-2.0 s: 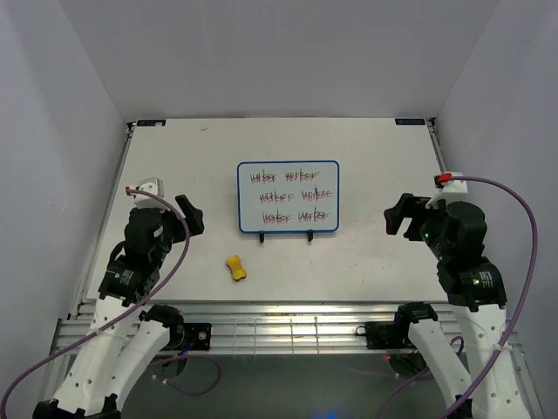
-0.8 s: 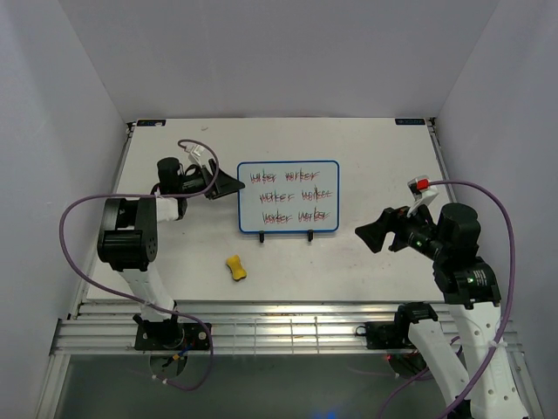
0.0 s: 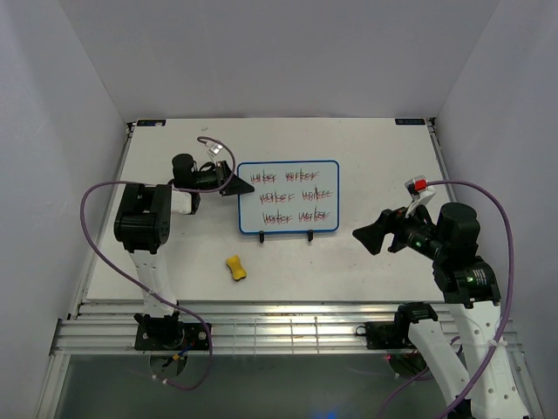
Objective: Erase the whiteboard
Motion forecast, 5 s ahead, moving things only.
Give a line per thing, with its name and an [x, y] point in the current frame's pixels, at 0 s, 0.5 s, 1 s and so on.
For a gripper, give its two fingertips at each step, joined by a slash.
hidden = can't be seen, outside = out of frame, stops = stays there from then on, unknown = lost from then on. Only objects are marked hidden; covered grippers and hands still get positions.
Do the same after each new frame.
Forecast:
blue-framed whiteboard: [289, 196] [289, 197] [287, 170] [209, 103] [151, 123] [147, 135] [156, 146] [160, 147] [212, 187] [272, 239] [281, 255]
yellow bone-shaped eraser: [236, 268] [236, 268] [236, 268] [236, 268] [236, 268] [236, 268] [236, 268] [245, 269] [266, 255] [280, 241] [267, 243]
robot's left gripper: [254, 188]/[254, 188] [255, 188]/[255, 188] [248, 164]/[248, 164] [181, 119]/[182, 119] [135, 133]/[136, 133] [132, 143]/[133, 143] [141, 151]/[142, 151] [143, 152]/[143, 152] [208, 164]/[208, 164] [242, 229]/[242, 229] [246, 252]/[246, 252]
robot's right gripper: [354, 230]/[376, 221] [354, 230]/[376, 221] [341, 225]/[361, 216] [264, 268]/[285, 251] [221, 261]/[239, 249] [231, 270]/[245, 261] [229, 270]/[240, 263] [236, 269]/[244, 263] [313, 217]/[323, 214] [286, 235]/[294, 230] [253, 253]/[259, 246]

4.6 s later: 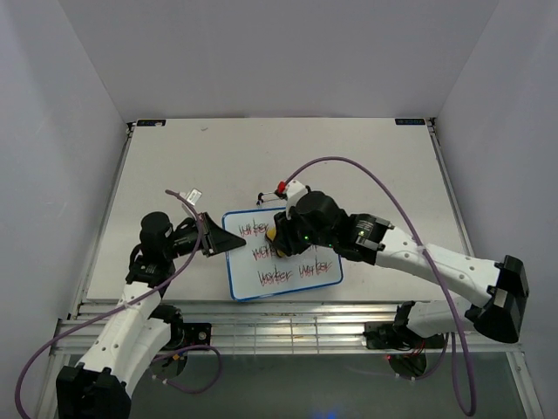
blue-framed whiteboard: [282, 251] [280, 257] [279, 262] [278, 267] [280, 273] [279, 277] stops
yellow bone-shaped eraser: [276, 242] [264, 243] [251, 244] [243, 245] [272, 240] [251, 255] [302, 257] [299, 257] [266, 253] [306, 254] [286, 268]
robot's left gripper: [245, 240]/[245, 240] [246, 253]/[246, 253] [245, 255]/[245, 255] [245, 257]/[245, 257] [246, 262]/[246, 261] stops
robot's right gripper: [273, 243]/[280, 238] [251, 254]/[257, 247] [246, 251]/[252, 244] [241, 246]/[246, 239] [272, 240]/[279, 236] [247, 257]/[254, 252] [295, 256]/[302, 253] [300, 258]/[307, 255] [258, 253]/[265, 249] [304, 253]/[310, 252] [281, 268]/[288, 264]

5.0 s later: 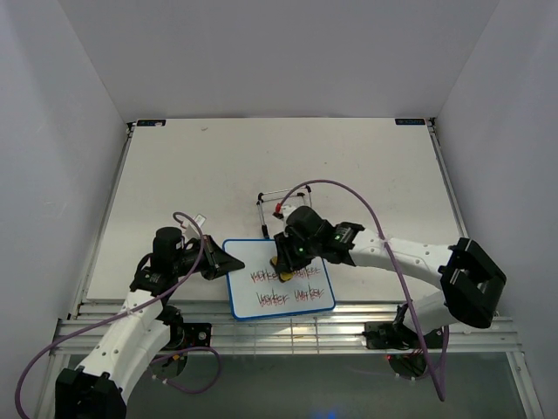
yellow bone-shaped eraser: [282, 269] [296, 269] [310, 270] [296, 278] [282, 274] [318, 266] [315, 267] [271, 286] [254, 293] [292, 279] [320, 278]
robot's right gripper: [276, 269]/[283, 265] [245, 283]/[251, 278] [304, 269]/[311, 267] [284, 280]/[290, 277] [285, 270]/[291, 267] [315, 264]/[321, 263] [321, 253]/[327, 252] [258, 286]/[263, 280] [242, 294]/[249, 289] [291, 277]/[297, 275] [320, 276]/[326, 275]

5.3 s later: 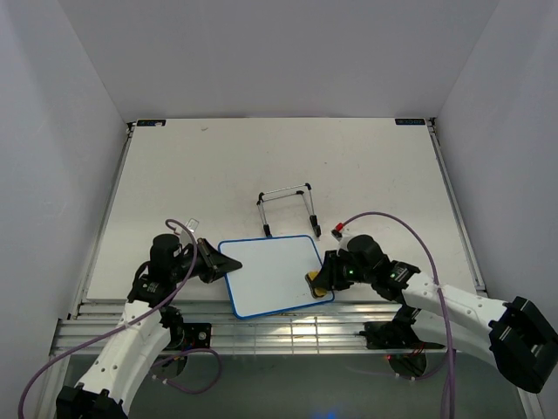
blue-framed whiteboard: [276, 276] [276, 275] [276, 274] [275, 274] [275, 275] [276, 276] [274, 272] [270, 260] [268, 244] [269, 228] [276, 209]
yellow bone-shaped eraser: [316, 285] [300, 290] [319, 279] [340, 270] [290, 272] [258, 273] [295, 252] [352, 234] [383, 228] [386, 234] [386, 234]
robot's left gripper: [239, 263]/[240, 263] [239, 264]/[240, 263] [240, 262]/[240, 262] [239, 264]/[239, 263] [240, 264]/[240, 264] [240, 266]/[240, 265] [239, 266]/[240, 266] [236, 249]/[237, 249] [232, 230]/[232, 230] [231, 222]/[232, 222] [239, 205]/[240, 205]
robot's right gripper: [312, 283]/[317, 282] [279, 292]/[284, 289] [318, 272]/[324, 273] [336, 267]/[342, 267] [275, 280]/[280, 276] [254, 272]/[259, 267] [284, 250]/[290, 247] [342, 225]/[349, 223] [384, 230]/[392, 232] [380, 227]/[400, 232] [374, 207]/[398, 212]

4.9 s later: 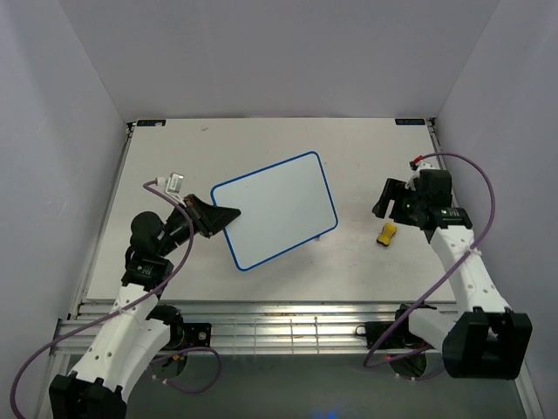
blue-framed whiteboard: [275, 211] [288, 197] [291, 194] [289, 195] [287, 196] [284, 199] stops
robot's left gripper: [238, 208]/[238, 208] [250, 191]/[251, 191] [253, 188]/[253, 189] [254, 186]/[254, 187] [253, 190]/[253, 190] [250, 195]/[251, 195] [247, 200]/[249, 202] [240, 194]/[250, 202] [188, 153]/[209, 155] [150, 180]/[179, 170] [148, 217]/[179, 209]
robot's right gripper: [374, 209]/[398, 215] [368, 211]/[392, 212] [369, 218]/[395, 219] [368, 219]/[394, 219] [368, 219]/[392, 219] [367, 220]/[391, 219] [367, 220]/[392, 219] [368, 220]/[393, 219] [369, 219]/[395, 218] [379, 205]/[409, 205] [388, 221]/[420, 221]

